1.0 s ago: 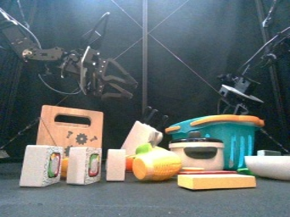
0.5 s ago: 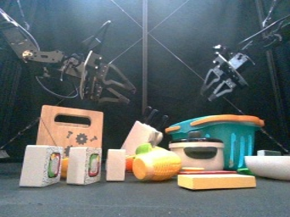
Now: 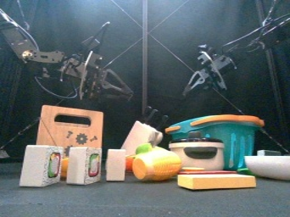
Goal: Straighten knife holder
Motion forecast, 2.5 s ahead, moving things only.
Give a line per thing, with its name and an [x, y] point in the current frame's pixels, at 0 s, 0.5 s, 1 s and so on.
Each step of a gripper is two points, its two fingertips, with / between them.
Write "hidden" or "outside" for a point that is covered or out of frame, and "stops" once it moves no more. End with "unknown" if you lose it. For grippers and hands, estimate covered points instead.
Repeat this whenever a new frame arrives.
wooden knife holder with knives: [141, 139] [141, 139] [141, 139] [141, 139] [137, 138] [134, 137]
left gripper: [132, 93]/[130, 97] [132, 95]/[131, 98] [132, 98]/[130, 101] [131, 101]/[129, 105] [126, 96]/[124, 100] [121, 92]/[119, 96]
right gripper: [183, 94]/[185, 96] [168, 111]/[170, 113] [167, 116]/[169, 117] [166, 120]/[168, 121] [160, 122]/[162, 123] [154, 124]/[156, 126]

